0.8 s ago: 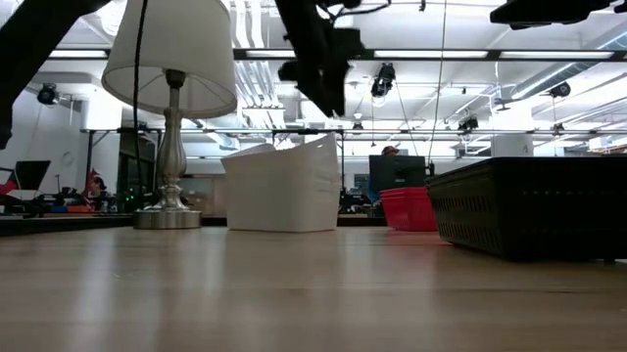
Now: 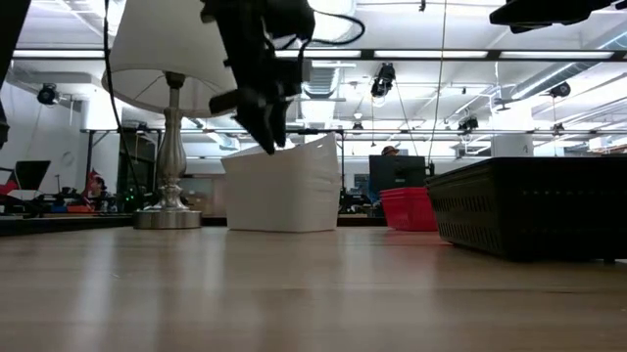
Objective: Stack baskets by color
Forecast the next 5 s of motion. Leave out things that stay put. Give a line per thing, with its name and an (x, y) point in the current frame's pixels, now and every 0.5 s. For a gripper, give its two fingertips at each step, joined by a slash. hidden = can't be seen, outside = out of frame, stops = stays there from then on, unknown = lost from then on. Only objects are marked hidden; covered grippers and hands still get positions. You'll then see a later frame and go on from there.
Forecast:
white plastic basket: (280, 178) (280, 178) (280, 178) (279, 175) (271, 168) (272, 185) stops
robot's left gripper: (282, 147)/(273, 152) (287, 152)/(281, 158) (285, 154)/(285, 155) (285, 142)/(285, 142) (288, 132)/(288, 132) (296, 146)/(293, 147) (290, 116)/(287, 117) (234, 76)/(234, 75) (185, 81)/(185, 81) (165, 89)/(165, 89) (156, 90)/(156, 90)
robot's right gripper: (496, 4)/(496, 4) (496, 4)/(496, 4) (496, 4)/(496, 4) (496, 4)/(496, 4) (496, 4)/(496, 4) (497, 9)/(497, 9) (497, 19)/(497, 19) (480, 13)/(480, 13) (458, 54)/(458, 54) (480, 69)/(480, 69) (496, 78)/(496, 78)

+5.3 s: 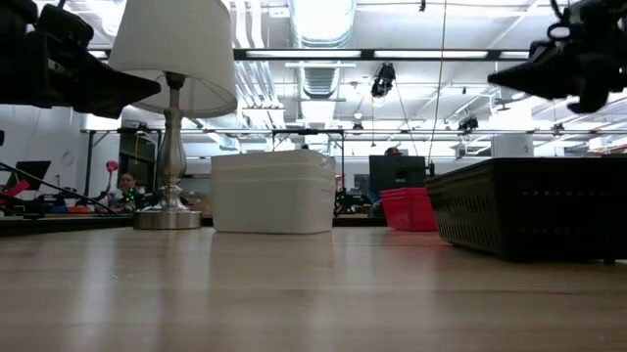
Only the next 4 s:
robot's left gripper: (157, 98)/(157, 98) (159, 107)/(159, 107) (160, 116)/(160, 116) (160, 124)/(160, 124) (160, 128)/(160, 128) stops
robot's right gripper: (494, 80)/(494, 80) (508, 76)/(508, 76) stops

